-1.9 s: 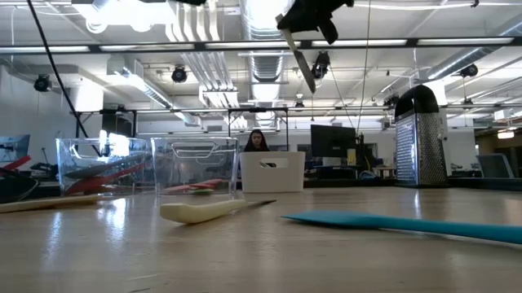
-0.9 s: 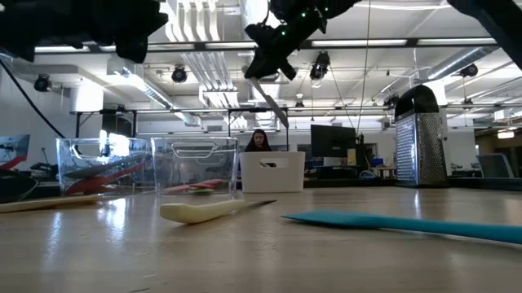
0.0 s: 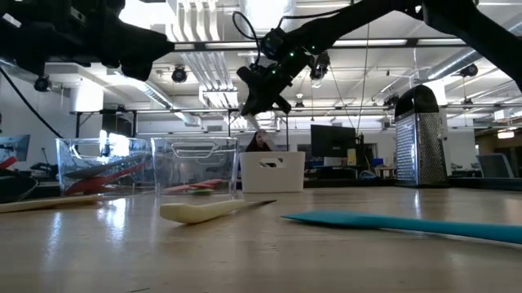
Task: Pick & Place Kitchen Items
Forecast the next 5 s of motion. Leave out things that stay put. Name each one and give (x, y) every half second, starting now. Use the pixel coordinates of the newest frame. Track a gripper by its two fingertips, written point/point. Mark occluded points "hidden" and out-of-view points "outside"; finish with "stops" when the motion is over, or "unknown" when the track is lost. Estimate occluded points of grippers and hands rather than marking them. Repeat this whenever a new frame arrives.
white-handled kitchen knife: (262, 133) (265, 146) (268, 154) (270, 157) hidden hidden hidden hidden hidden hidden hidden
robot's left gripper: (173, 46)/(166, 39) (173, 49)/(166, 42) (173, 48)/(166, 42) (174, 49)/(167, 43) (174, 49)/(167, 43) (173, 55)/(166, 50) (171, 51)/(164, 45) (167, 39)/(162, 32) (164, 31)/(158, 23) (163, 30)/(157, 22) (141, 46)/(132, 40)
robot's right gripper: (243, 113)/(244, 114) (246, 129)/(248, 129) (254, 143)/(256, 144) (255, 144)/(257, 145) (253, 143)/(257, 145) (251, 122)/(252, 123) (239, 103)/(239, 103) (230, 86)/(230, 86) (253, 67)/(254, 67) (298, 20)/(298, 20) (313, 7)/(312, 8)

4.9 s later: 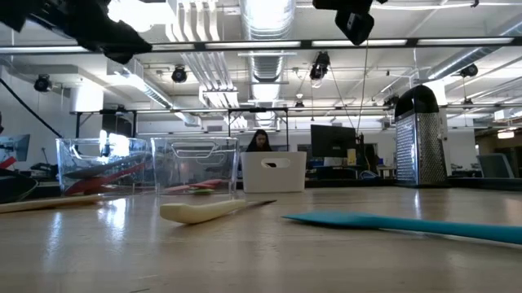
black serving spoon: (14, 188) (14, 188) (14, 188) (14, 188) (14, 188) (14, 188) (14, 188) (14, 188) (27, 138) (41, 88) (121, 49)
robot's left gripper: (150, 48)/(143, 42) (96, 36)/(76, 29) (48, 41)/(14, 37) outside outside outside outside outside outside (67, 43)/(41, 42) outside
robot's right gripper: (314, 6)/(314, 6) (307, 16)/(307, 16) (304, 16)/(304, 17) (304, 17)/(304, 17) (304, 17)/(304, 17) (304, 17)/(304, 17) (304, 17)/(304, 17) (304, 18)/(304, 19) (304, 19)/(304, 19) (303, 18)/(303, 18) (306, 27)/(306, 27)

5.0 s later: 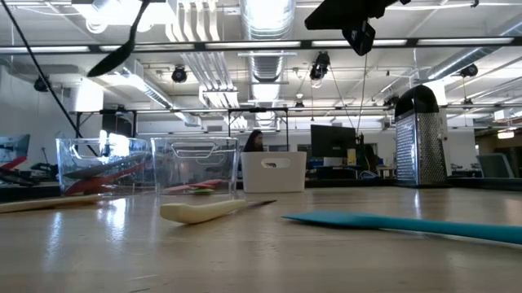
black serving spoon: (121, 49) (147, 67) (138, 93) (128, 118) (119, 144) (114, 149) (111, 153) stops
robot's left gripper: outside (182, 36)/(185, 34) (181, 75)/(184, 73) (168, 105)/(171, 103) (158, 124)/(162, 123) (154, 133)/(159, 131) (153, 132)/(161, 130) (157, 125)/(167, 121) (187, 65)/(190, 52) outside outside
robot's right gripper: (306, 27)/(306, 27) (306, 27)/(306, 27) (307, 28)/(307, 28) (313, 40)/(313, 40) (313, 40)/(313, 40) (313, 41)/(313, 41) (313, 41)/(313, 41) (313, 41)/(313, 41) (312, 40)/(312, 40) stops

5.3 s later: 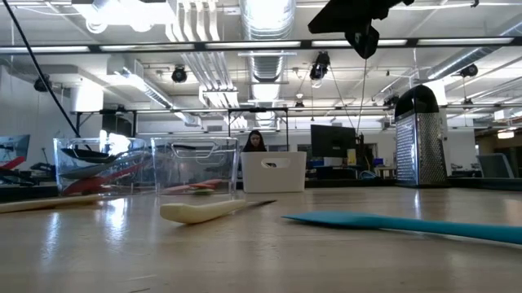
teal silicone spatula: (404, 225) (404, 225) (404, 225) (404, 225) (404, 225) (404, 225) (403, 223) (402, 212) (400, 202) (393, 147) (382, 63)
robot's left gripper: outside (144, 57)/(128, 57) (128, 107)/(115, 113) (136, 103)/(127, 109) (139, 101)/(129, 107) (136, 110)/(126, 117) (137, 109)/(127, 116) (138, 108)/(128, 115) (139, 108)/(129, 114) (139, 108)/(130, 113) (154, 99)/(146, 101)
robot's right gripper: (309, 30)/(309, 30) outside outside (393, 6)/(393, 6) (381, 54)/(381, 58) (356, 132)/(348, 142) (347, 211)/(329, 203) (356, 267)/(333, 241) (348, 258)/(341, 246) (344, 242)/(344, 242) (305, 87)/(305, 88)

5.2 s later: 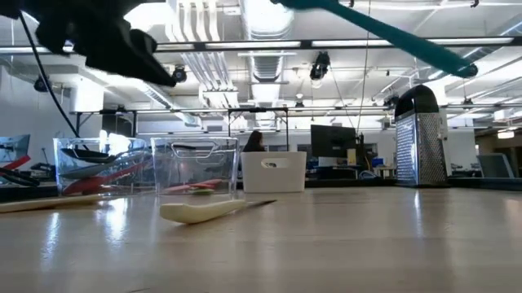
teal silicone spatula: (378, 29) (312, 14) (288, 13) (286, 15) (301, 13) (312, 7) (304, 8) (298, 8) (299, 8) hidden hidden
robot's left gripper: (172, 83)/(164, 82) (206, 17)/outside (219, 3)/outside (238, 11)/outside outside outside outside outside outside outside outside
robot's right gripper: (277, 4)/(277, 5) outside outside outside outside outside outside outside outside outside outside

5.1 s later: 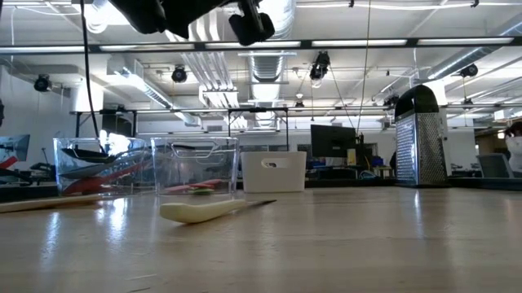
teal silicone spatula: hidden hidden hidden (223, 75) (208, 104) (198, 137) (191, 158) (192, 167) (193, 175) (193, 179) (194, 183)
robot's left gripper: outside outside outside (245, 53)/(246, 51) (221, 95)/(222, 93) (216, 132)/(218, 131) (206, 155)/(208, 154) (208, 165)/(209, 164) (209, 167)/(211, 165) (209, 158)/(214, 155) (206, 102)/(209, 97)
robot's right gripper: outside outside outside outside (382, 5)/(383, 7) (389, 15)/(391, 17) (389, 16)/(391, 18) (388, 15)/(391, 17) (389, 18)/(391, 20) (390, 18)/(392, 20) (380, 12)/(382, 15)

